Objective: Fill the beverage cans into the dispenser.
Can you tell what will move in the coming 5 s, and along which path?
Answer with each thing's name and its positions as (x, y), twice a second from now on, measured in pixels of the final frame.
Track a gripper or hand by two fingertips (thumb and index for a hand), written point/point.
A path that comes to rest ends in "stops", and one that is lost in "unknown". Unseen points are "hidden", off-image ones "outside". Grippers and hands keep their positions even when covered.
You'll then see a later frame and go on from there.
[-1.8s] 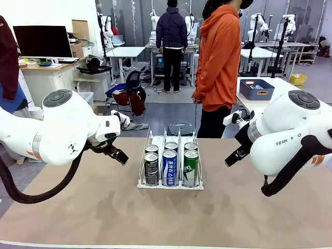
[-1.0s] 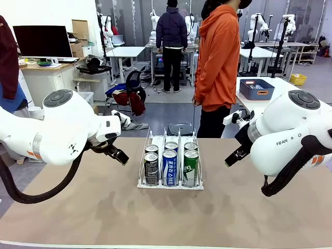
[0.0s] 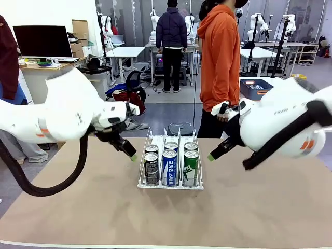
robot's left gripper: (135, 158)/(121, 148) (117, 113)/(113, 106) (104, 88)/(100, 80) (103, 85)/(98, 77) (104, 85)/(99, 77) (103, 64)/(100, 55) (97, 51)/(94, 42) (98, 50)/(94, 41) (98, 48)/(94, 40) (97, 44)/(92, 36) (103, 40)/(99, 34)
robot's right gripper: (225, 145)/(212, 156) (244, 119)/(236, 127) (276, 78)/(268, 85) (280, 73)/(272, 80) (279, 74)/(271, 80) (280, 58)/(273, 63) (285, 46)/(277, 50) (285, 44)/(277, 49) (284, 38)/(276, 42) (286, 35)/(277, 39) (288, 32)/(279, 34)

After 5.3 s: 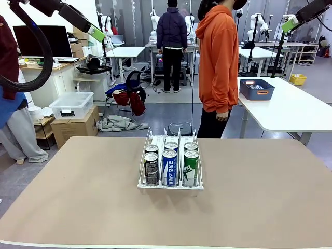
green soda can: hidden hidden hidden hidden hidden hidden hidden hidden hidden (186, 89) (176, 92)
blue plastic basket: (257, 90) (257, 90) (257, 90) (257, 90) (257, 90) (257, 90) (255, 72) (244, 72) (232, 77) (204, 86) (175, 93)
blue drink can: (256, 90) (256, 90) (256, 90) (256, 90) (256, 90) hidden hidden hidden (222, 79) hidden hidden
hand on the left: (228, 118)/(225, 121) (227, 118)/(224, 121) (227, 118)/(224, 121) (227, 118)/(224, 122) (233, 115)/(229, 119) (261, 96)/(255, 102) (264, 73)/(258, 80) (243, 70)/(239, 77) (217, 72)/(216, 80) (180, 78)/(179, 86) (149, 85)/(146, 91)
hand on the right: outside outside outside outside outside outside (244, 58)/(247, 59) (243, 63)/(248, 64) (243, 69)/(249, 71) (223, 79)/(230, 83) (201, 86)/(206, 92)

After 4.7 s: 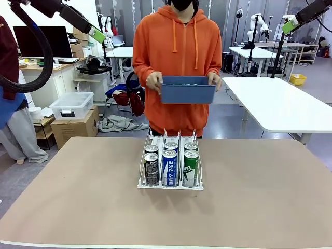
green soda can: (186, 89) (169, 93) (168, 93) (167, 92) hidden hidden hidden (179, 67) (212, 58) (235, 58) (236, 58)
blue plastic basket: (188, 90) (167, 95) (166, 95) (166, 94) (168, 92) (170, 89) (171, 91) (169, 92) (160, 91) (156, 92) (158, 94)
hand on the left: (162, 82)/(160, 89) (141, 87)/(136, 93) (139, 86)/(135, 92) (138, 85)/(134, 91) (141, 83)/(137, 91) (145, 80)/(140, 92) (146, 81)/(142, 93) (144, 82)/(140, 93) (137, 81)/(131, 91) (132, 84)/(126, 93) (134, 86)/(128, 96)
hand on the right: (210, 84)/(217, 89) (195, 88)/(199, 95) (194, 87)/(199, 94) (193, 85)/(199, 92) (194, 82)/(200, 91) (196, 79)/(202, 90) (183, 78)/(188, 88) (173, 65)/(178, 73) (204, 57)/(217, 67) (224, 56)/(245, 66) (224, 57)/(247, 65)

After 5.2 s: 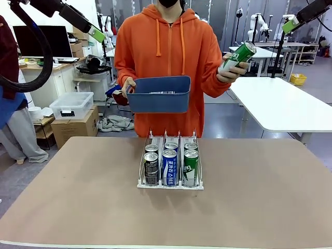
green soda can: (237, 59) (243, 58) (245, 57) (247, 57) (247, 57) (249, 57) (249, 57) (248, 59) (247, 61) stops
blue plastic basket: (159, 94) (167, 95) (167, 95) (168, 95) (168, 95) (168, 95) (169, 94) (168, 95) stops
blue drink can: (162, 97) (170, 98) (170, 98) (171, 99) (172, 98) (172, 98) (172, 98) stops
hand on the left: (135, 85)/(128, 95) (142, 86)/(136, 97) (142, 86)/(136, 97) (143, 86)/(137, 98) (143, 85)/(137, 97) (144, 85)/(138, 96) (144, 85)/(138, 96) (144, 85)/(137, 96) stops
hand on the right: (225, 58)/(248, 65) (230, 57)/(250, 68) (232, 57)/(252, 68) (233, 57)/(254, 67) (234, 57)/(254, 68) (235, 57)/(255, 68) (235, 57)/(256, 68) (234, 58)/(254, 69) (234, 59)/(255, 70) (235, 58)/(257, 71) (237, 54)/(263, 74)
robot's right gripper: (289, 29)/(282, 31) (289, 29)/(282, 31) (288, 30)/(282, 32) (274, 42)/(268, 44) (263, 48)/(258, 51) (254, 52)/(249, 55) (253, 53)/(248, 56) (249, 56)/(247, 57) (248, 58)/(248, 58) (251, 57)/(248, 59) (251, 57)/(248, 59)

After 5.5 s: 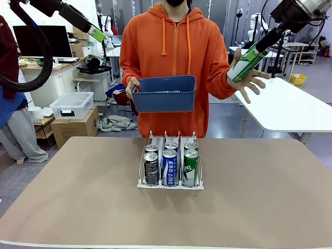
green soda can: (247, 63) (247, 63) (247, 63) (252, 75) (255, 93) (244, 122) (244, 128) (231, 145) (210, 154) (198, 162) (198, 166)
blue plastic basket: (163, 94) (160, 96) (163, 96) (171, 94) (177, 92) stops
hand on the left: (139, 86)/(133, 96) (134, 87)/(130, 99) (137, 87)/(132, 100) (146, 85)/(141, 96) (152, 82)/(148, 93) stops
hand on the right: (239, 49)/(270, 77) (234, 85)/(246, 108) (198, 89)/(196, 103) (201, 84)/(203, 100) (204, 80)/(208, 97) stops
robot's right gripper: (251, 57)/(247, 59) (251, 58)/(247, 59) (251, 58)/(247, 59) (253, 62)/(249, 65) (258, 86)/(253, 93) (247, 117)/(240, 125) (247, 118)/(241, 126) (237, 138)/(228, 144) (216, 144)/(206, 150) (204, 154)/(194, 160) (204, 157)/(193, 163)

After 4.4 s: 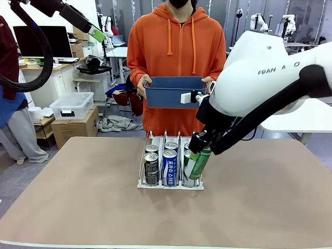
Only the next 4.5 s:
green soda can: (198, 161) (197, 165) (199, 170) (199, 163) (200, 162) (197, 164) (195, 165) (192, 166) (191, 168) (191, 169)
green soda can: (190, 168) (190, 168) (190, 168) (187, 165) (186, 164) (187, 163) (187, 161) stops
green soda can: (190, 159) (190, 159) (190, 159) (190, 157) (190, 156) (190, 155) (190, 153) stops
robot's right gripper: (205, 152)/(194, 158) (204, 157)/(193, 163) (206, 162)/(195, 168) (206, 156)/(194, 162) (205, 153)/(194, 159) (201, 151)/(190, 156) (195, 154)/(184, 158) (198, 157)/(187, 162) (197, 158)/(186, 163) (200, 156)/(182, 164)

